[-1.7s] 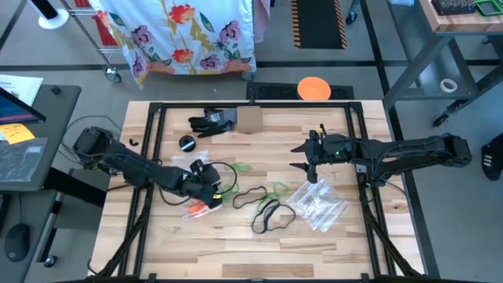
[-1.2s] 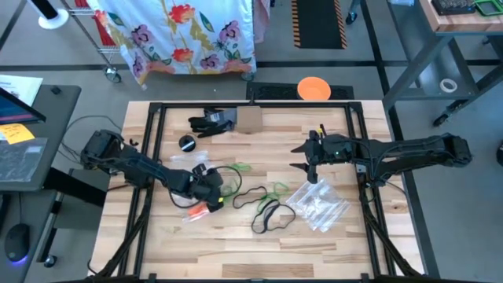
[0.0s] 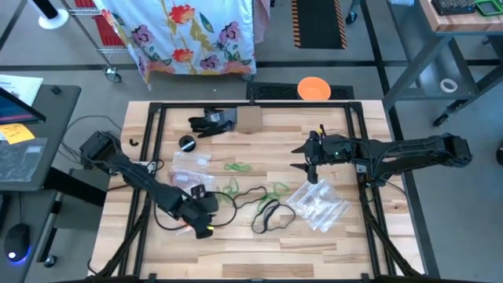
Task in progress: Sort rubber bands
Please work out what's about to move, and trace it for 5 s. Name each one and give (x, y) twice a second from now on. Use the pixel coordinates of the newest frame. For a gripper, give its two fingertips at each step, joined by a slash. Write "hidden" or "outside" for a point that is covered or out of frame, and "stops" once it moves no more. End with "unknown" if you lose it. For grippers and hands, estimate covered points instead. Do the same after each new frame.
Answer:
clear zip bag: (314, 203) (314, 203) (314, 203) (314, 203) (314, 203) (313, 202) (308, 200) (294, 200) (279, 208) (269, 217) (279, 237)
pile of clear zip bags: (321, 207) (321, 207) (321, 207) (321, 207) (321, 207) (322, 208) (326, 210) (331, 212) stops
robot's left gripper: (214, 209)/(215, 215) (207, 222)/(208, 228) (220, 216)/(220, 219) (249, 187)/(249, 191) (254, 184)/(253, 187) (252, 191)/(251, 195) (248, 189)/(247, 192) (239, 189)/(239, 191) (247, 201)/(246, 204) (258, 212)/(257, 215) (260, 235)/(258, 237)
robot's right gripper: (290, 164)/(291, 152) (290, 164)/(291, 153) (291, 165)/(292, 153) (307, 181)/(310, 171) (302, 192)/(301, 181) (296, 193)/(296, 186) (298, 189)/(298, 188) (306, 177)/(306, 177) (295, 207)/(295, 207) (277, 209)/(277, 209) (298, 239)/(298, 239)

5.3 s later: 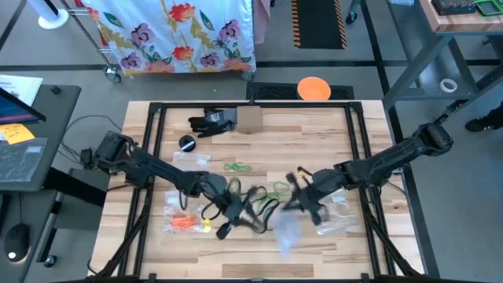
clear zip bag: (287, 230) (268, 200) (266, 198) (267, 196) (268, 196) (268, 196) (268, 196) (268, 196) (268, 194) (269, 188) (268, 182)
robot's left gripper: (262, 229)/(260, 231) (268, 180)/(268, 182) (264, 182)/(265, 184) (260, 184)/(261, 186) (260, 186)/(260, 189) (260, 182)/(261, 186) (259, 181)/(260, 186) (259, 183)/(259, 188) (260, 183)/(260, 183) (255, 171)/(255, 171) (257, 167)/(257, 167)
robot's right gripper: (282, 215)/(282, 215) (270, 184)/(270, 184) (263, 183)/(263, 183) (262, 184)/(262, 184) stops

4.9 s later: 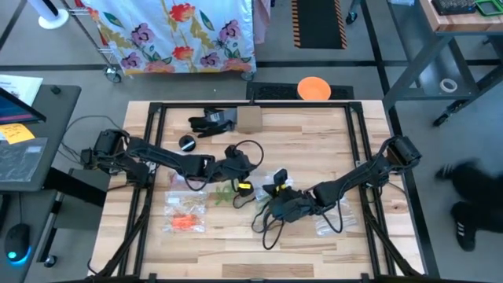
clear zip bag: (269, 183) (265, 177) (258, 169) (259, 167) (259, 162) (259, 161) (258, 159) (258, 159) (262, 154) (262, 148) (257, 151)
robot's left gripper: (256, 167)/(256, 167) (258, 168)/(258, 168) (257, 163)/(257, 163) (256, 173)/(256, 173) (253, 171)/(253, 171) (253, 171)/(253, 171) (253, 174)/(253, 174) (252, 175)/(252, 175) (231, 155)/(231, 155) (252, 162)/(252, 162) (264, 161)/(265, 162)
robot's right gripper: (263, 188)/(263, 187) (262, 191)/(262, 184) (278, 185)/(282, 176) (296, 168)/(300, 161) (276, 181)/(276, 174) (266, 182)/(266, 175) (266, 179)/(266, 173) (266, 171)/(266, 171) (277, 158)/(277, 158) (278, 155)/(278, 155) (264, 160)/(264, 160)

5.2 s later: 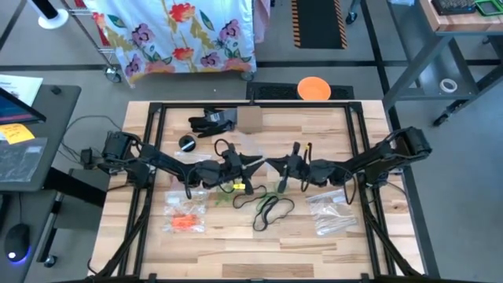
clear zip bag: (255, 153) (262, 149) (256, 153) (257, 152) (258, 150) (260, 150) (258, 151) (257, 152) (257, 155) (259, 160) (264, 161)
robot's left gripper: (263, 158)/(264, 162) (260, 155)/(264, 161) (263, 160)/(266, 166) (261, 158)/(265, 164) (261, 150)/(265, 154) (264, 155)/(264, 155) (266, 159)/(266, 159) (269, 164)/(269, 164) (268, 168)/(268, 168) (267, 173)/(267, 173) (262, 175)/(262, 175)
robot's right gripper: (265, 160)/(265, 160) (267, 158)/(267, 158) (267, 157)/(267, 157) (267, 157)/(267, 157) (267, 157)/(267, 157) (267, 157)/(267, 157) (268, 155)/(272, 149) (267, 158)/(270, 151) (263, 163)/(266, 156) (258, 164)/(260, 158) (262, 163)/(262, 163)

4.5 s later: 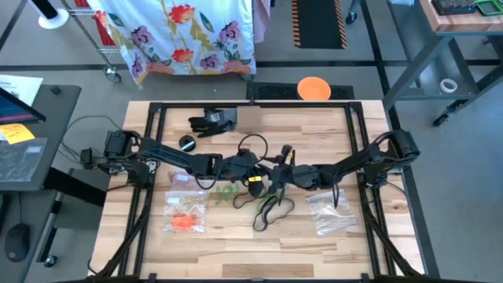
clear zip bag: (259, 160) (264, 161) (267, 162) (269, 164) (270, 163) (269, 160) (269, 158) (271, 153) stops
robot's left gripper: (267, 173)/(267, 173) (262, 175)/(262, 175) (259, 169)/(259, 169) (257, 166)/(257, 166) (257, 169)/(258, 170) (259, 169)/(259, 170) (247, 165)/(249, 171) (233, 168)/(234, 174) (232, 177)/(233, 182) (238, 186)/(238, 186) (255, 195)/(255, 195)
robot's right gripper: (258, 164)/(260, 158) (262, 163)/(262, 163) (269, 166)/(269, 166) (267, 175)/(267, 175) (270, 171)/(270, 171) (270, 170)/(270, 170) (271, 167)/(271, 167) (271, 159)/(271, 159) stops

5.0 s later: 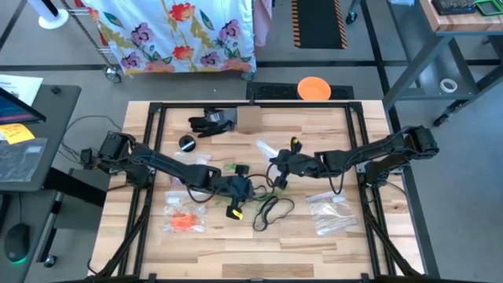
clear zip bag: (269, 154) (263, 159) (256, 164) (252, 168) (252, 171) (253, 172) (255, 173) (258, 175) (260, 172) (271, 161) (282, 156)
green rubber band: hidden hidden hidden hidden hidden hidden hidden (259, 179) (264, 174) (274, 162) (283, 157)
robot's left gripper: (255, 195)/(255, 195) (265, 195)/(265, 195) (270, 194)/(270, 194) (264, 180)/(264, 180) (256, 168)/(256, 168) (258, 166)/(258, 166) (257, 165)/(260, 173) (256, 170)/(259, 178) (249, 173)/(252, 180) (237, 167)/(241, 175) (236, 176)/(238, 184)
robot's right gripper: (270, 160)/(270, 160) (262, 160)/(262, 160) (257, 165)/(257, 165) (254, 167)/(254, 167) (253, 167)/(253, 167) (253, 170)/(253, 170) (253, 169)/(253, 169) (256, 160)/(256, 160) (256, 158)/(256, 158) (267, 143)/(267, 143) (274, 139)/(274, 139)

